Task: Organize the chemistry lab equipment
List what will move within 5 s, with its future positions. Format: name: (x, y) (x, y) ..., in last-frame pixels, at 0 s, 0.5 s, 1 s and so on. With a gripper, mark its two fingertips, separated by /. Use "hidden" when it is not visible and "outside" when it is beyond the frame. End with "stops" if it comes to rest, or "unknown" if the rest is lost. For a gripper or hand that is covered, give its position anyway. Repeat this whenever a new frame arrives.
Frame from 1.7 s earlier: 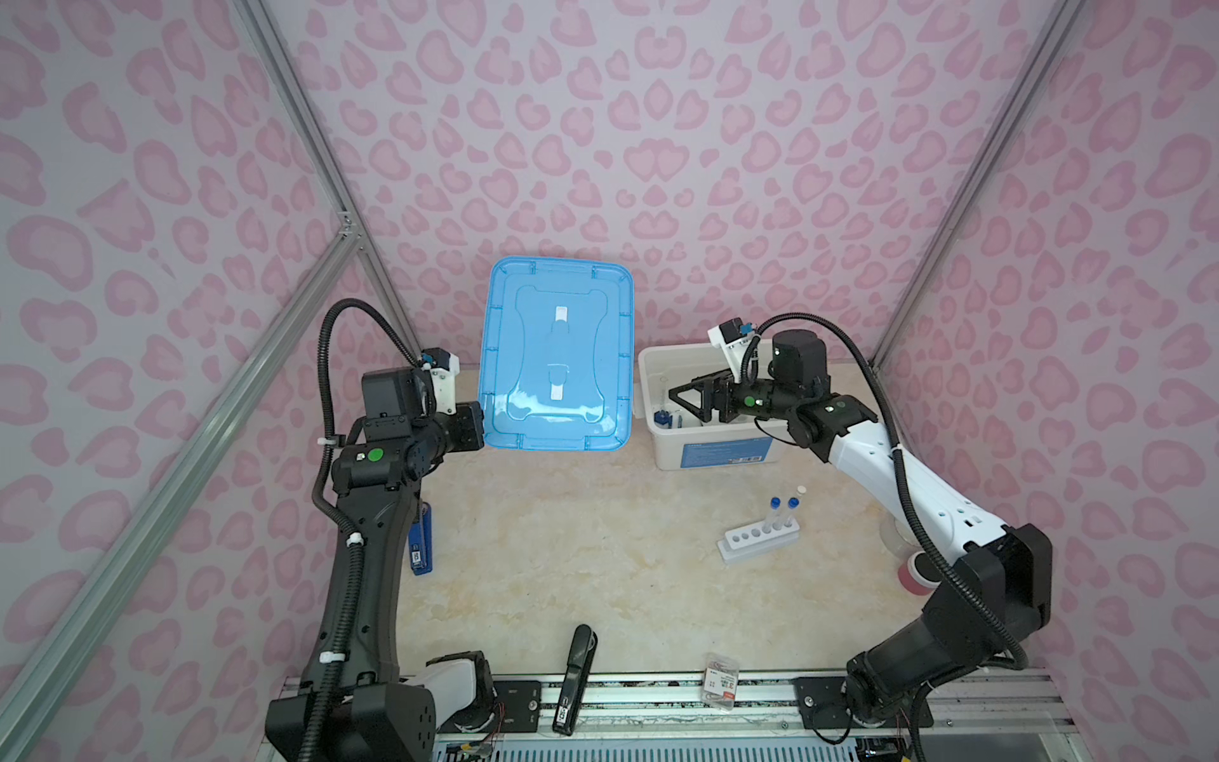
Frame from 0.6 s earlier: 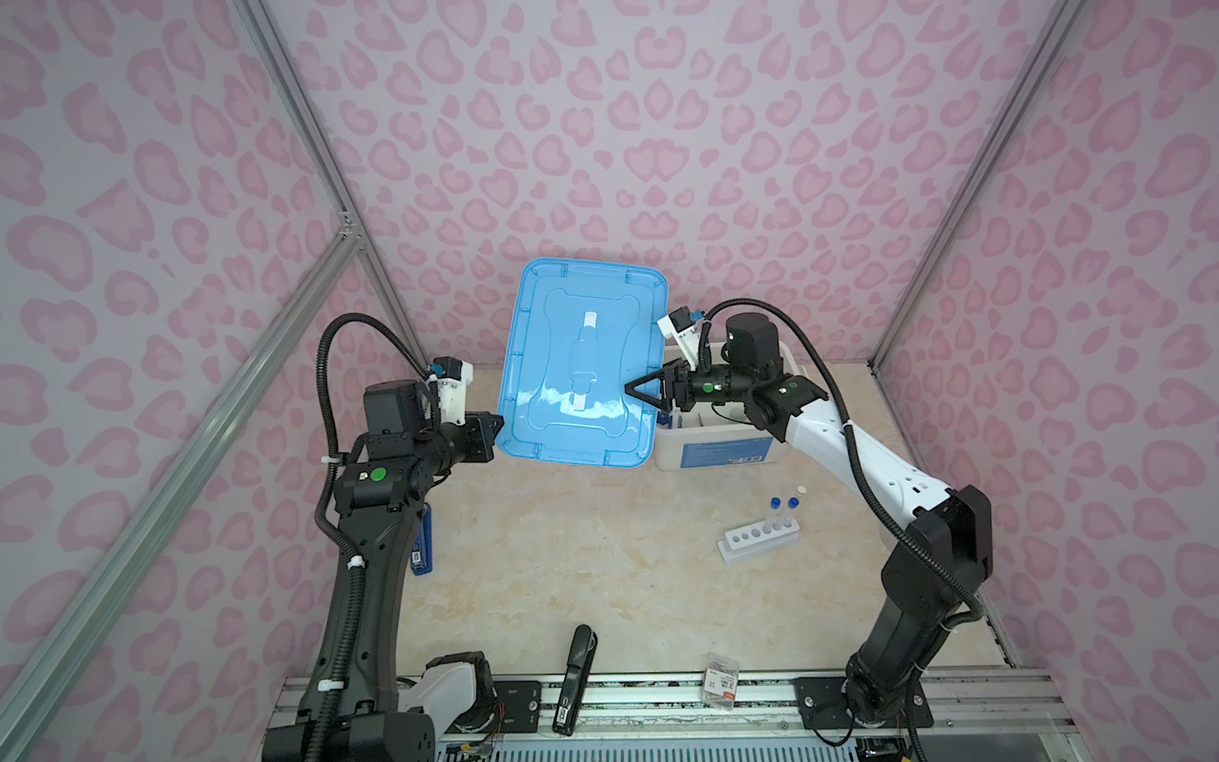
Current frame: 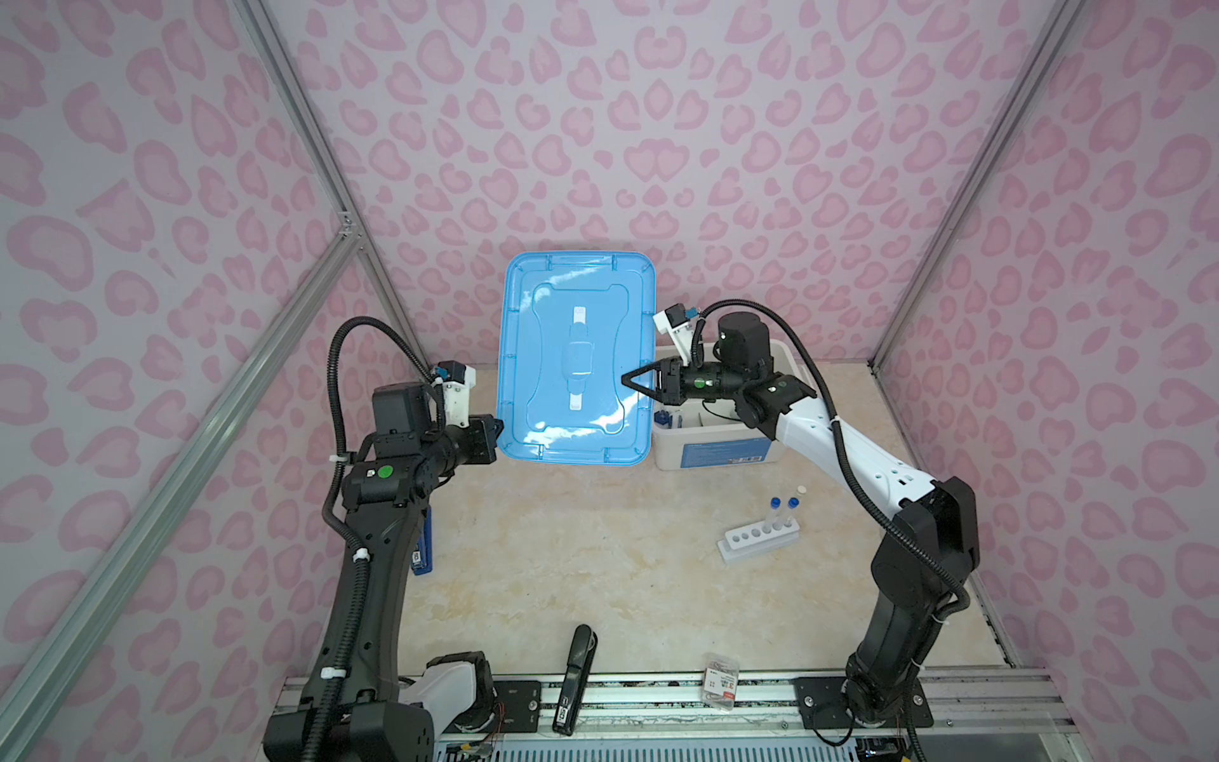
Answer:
blue plastic lid: (577, 356) (580, 346) (608, 320) (644, 325) (646, 344) (645, 362) (638, 375) (641, 372) (643, 356) (642, 319) (655, 322)
robot's left gripper: (500, 424)/(502, 424) (496, 420)/(508, 420) (484, 390)/(499, 388) (514, 360)/(525, 352) (529, 345)/(537, 332) (554, 344)/(557, 325) (564, 359)/(566, 341) (567, 353)/(567, 348) (568, 337)/(568, 335) (564, 294)/(564, 292) (582, 302)/(582, 300)
robot's right gripper: (623, 381)/(626, 379) (625, 378)/(627, 377) (648, 345)/(653, 341) (688, 357)/(693, 353) (684, 373)/(688, 370) (669, 390)/(671, 386) (660, 407)/(663, 403) (664, 406)/(666, 403) (658, 409)/(668, 397) (679, 423)/(699, 405) (775, 366)/(812, 356)

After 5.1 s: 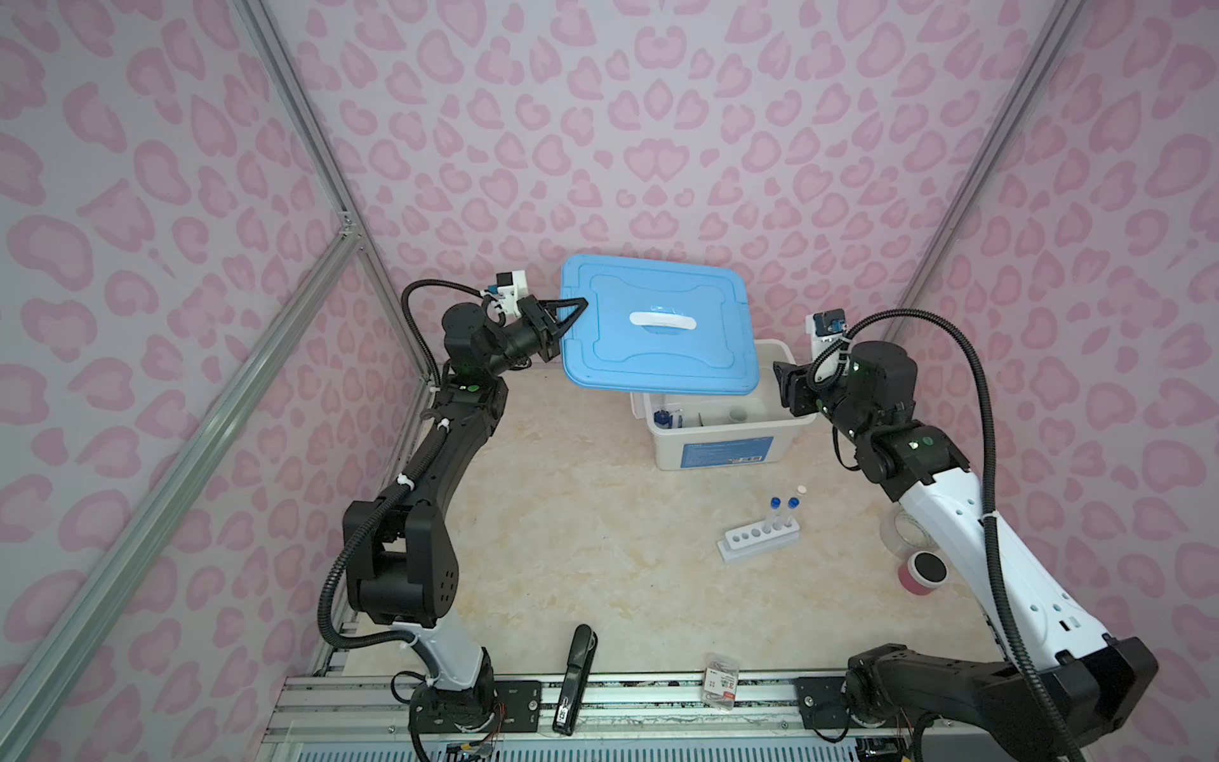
blue plastic lid: (659, 324) (674, 330) (688, 337) (691, 346) (693, 353) (696, 357) (700, 360) (703, 359) (708, 359) stops
robot's left gripper: (586, 304)/(586, 302) (606, 314)/(606, 312) (619, 313)/(620, 311) (626, 324)/(627, 319) (627, 343)/(630, 335) (630, 351)/(635, 342) (631, 358)/(638, 349) (632, 358)/(643, 348) (634, 358)/(648, 349) (634, 362)/(652, 353) (636, 367)/(660, 356)
robot's right gripper: (777, 364)/(812, 356) (768, 367)/(793, 371) (752, 361)/(770, 366) (750, 362)/(767, 368) (752, 363)/(767, 370) (756, 366)/(769, 373) (764, 366)/(773, 373) (771, 364)/(777, 370) (775, 362)/(780, 368) stops

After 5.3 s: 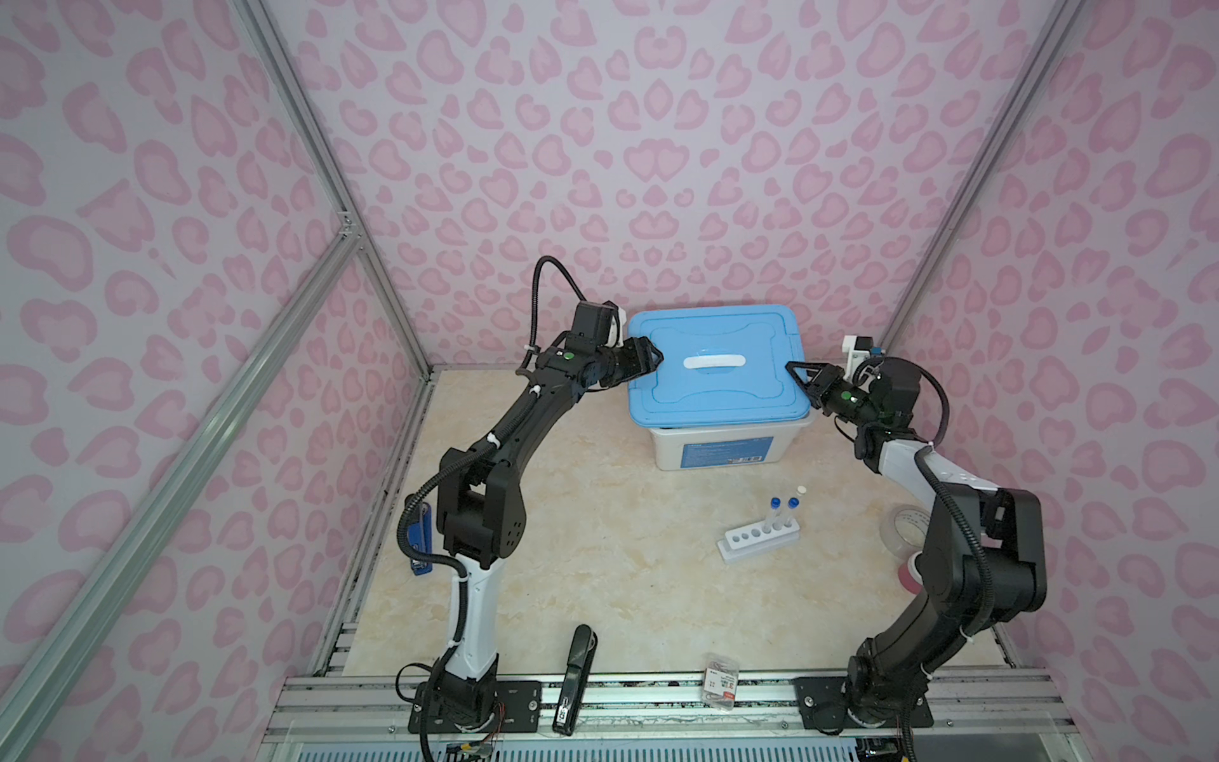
robot's left gripper: (638, 367)/(664, 357) (640, 370)/(666, 360) (640, 373)/(671, 362) (638, 374)/(674, 361) (639, 366)/(676, 353) (639, 368)/(675, 355) (631, 362)/(669, 351) (630, 363)/(668, 354) (630, 371)/(669, 363) (631, 377)/(669, 369) (647, 378)/(686, 371)

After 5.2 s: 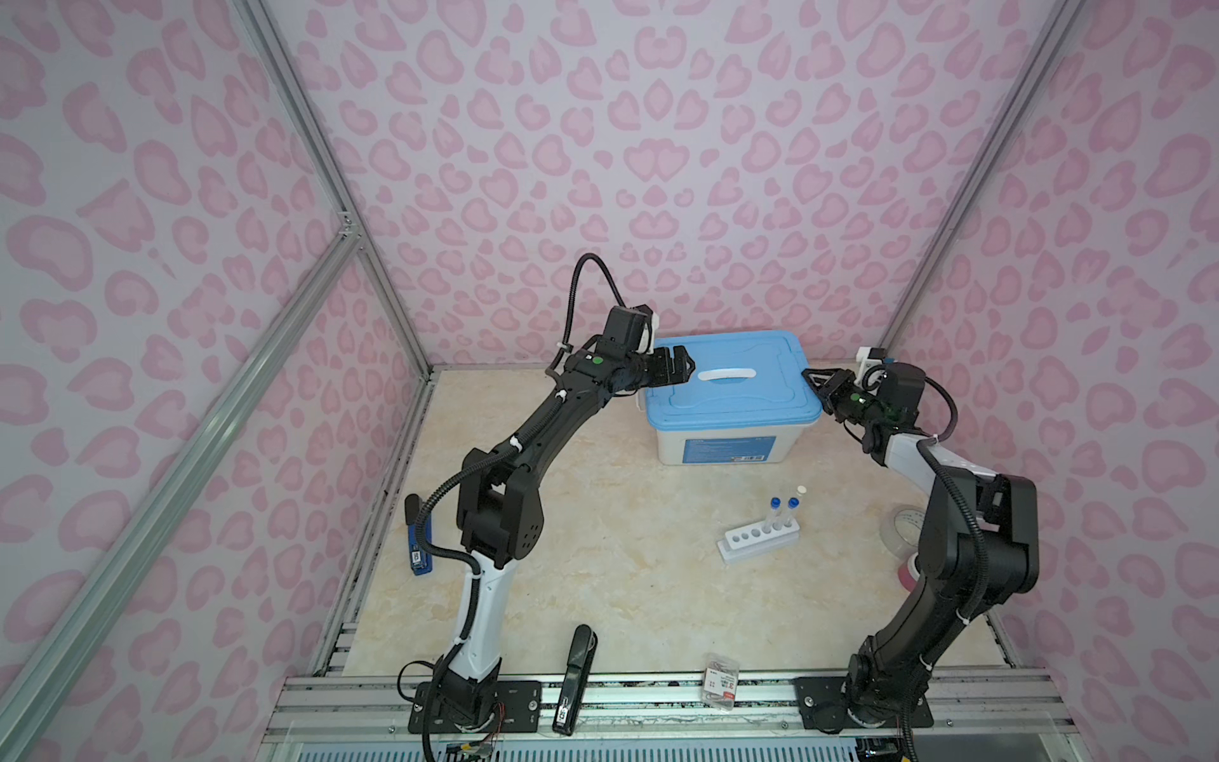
robot's left gripper: (656, 372)/(694, 366) (668, 363)/(706, 357) (670, 362)/(708, 356) (668, 363)/(709, 363) (660, 338)/(661, 338) (638, 352)/(638, 352) (638, 355)/(640, 355) (637, 358)/(644, 358) (655, 373)/(662, 374) (666, 380)/(673, 381) (685, 381)/(691, 381)
robot's right gripper: (804, 372)/(807, 379) (808, 374)/(811, 381) (807, 381)/(812, 388) (813, 379)/(822, 389) (813, 383)/(830, 394) (809, 386)/(828, 396) (805, 385)/(825, 395) (799, 382)/(816, 392) stops

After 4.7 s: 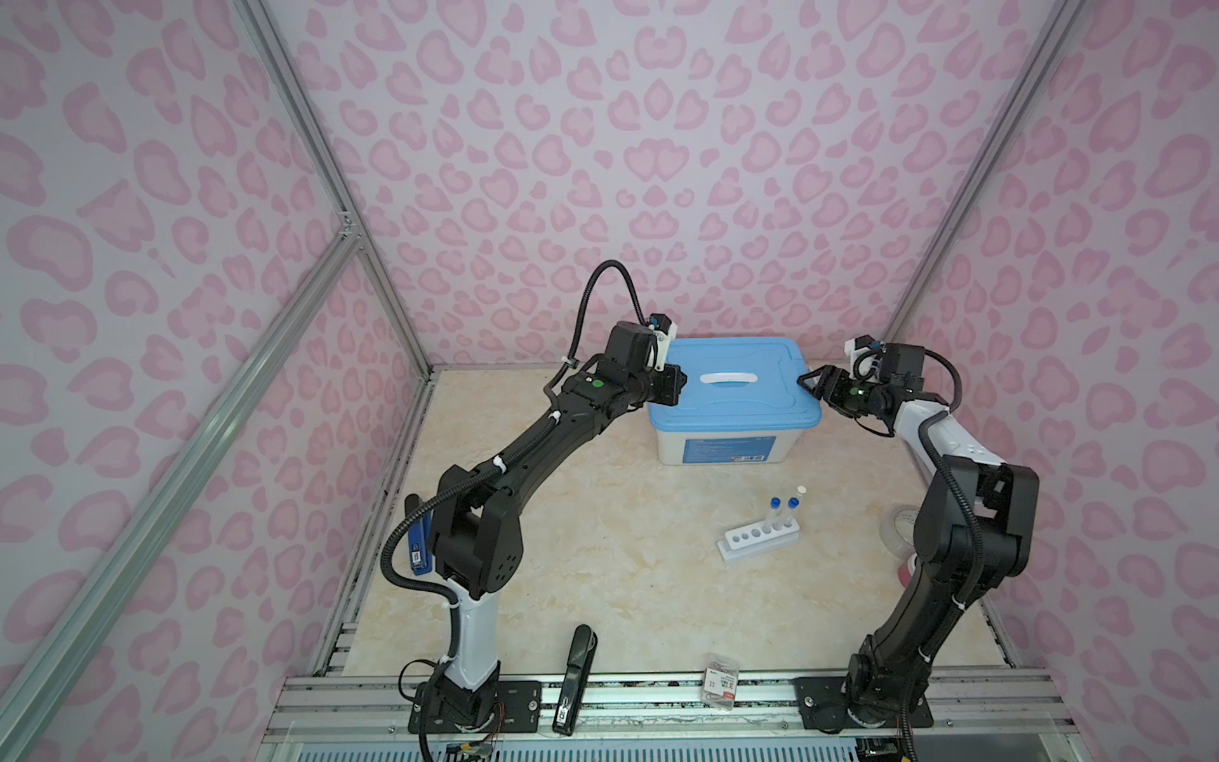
robot's left gripper: (680, 377)/(686, 379) (690, 384)/(696, 385) (694, 384)/(698, 385) (693, 387)/(697, 388) (694, 390)/(697, 390) (695, 392)/(697, 392) (696, 393)/(698, 393) (696, 395)/(698, 395) (698, 385)/(701, 386) (663, 371)/(674, 372) (618, 383)/(637, 382)
robot's right gripper: (799, 380)/(818, 392) (791, 383)/(806, 394) (795, 380)/(806, 389) (796, 378)/(808, 384) (795, 377)/(808, 381) (796, 375)/(809, 378) (798, 373)/(809, 376) (798, 372)/(806, 374) (798, 371)/(810, 373) (798, 374)/(813, 376) (737, 374)/(754, 373)

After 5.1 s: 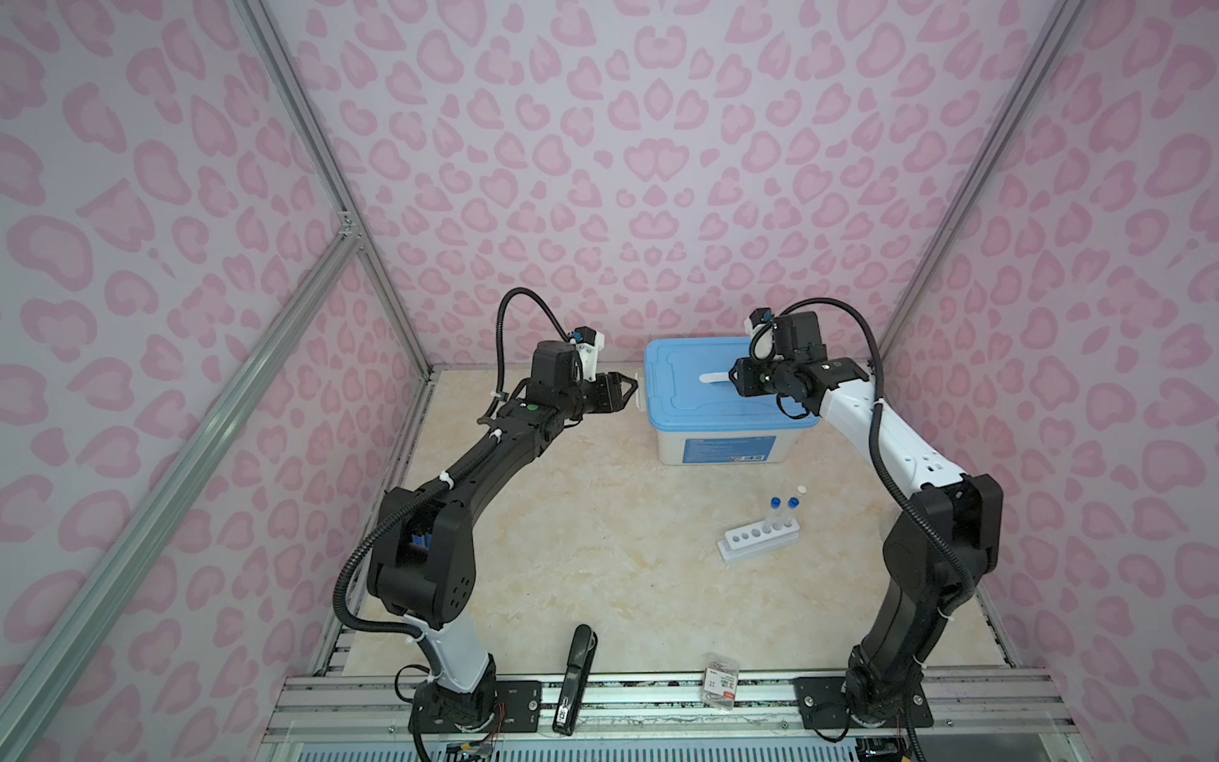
robot's left gripper: (618, 385)/(637, 384) (618, 390)/(636, 386) (625, 398)/(643, 391) (636, 396)/(654, 389) (644, 395)/(659, 388) (648, 390)/(657, 386) (649, 387)/(658, 383) (651, 385)/(664, 382) (652, 385)/(666, 382) (652, 382)/(668, 379) (636, 357)/(658, 356)
robot's right gripper: (733, 374)/(750, 372) (711, 376)/(730, 373) (710, 380)/(728, 376) (708, 379)/(726, 375) (708, 379)/(726, 376) (708, 379)/(725, 376) (705, 378)/(723, 374) stops

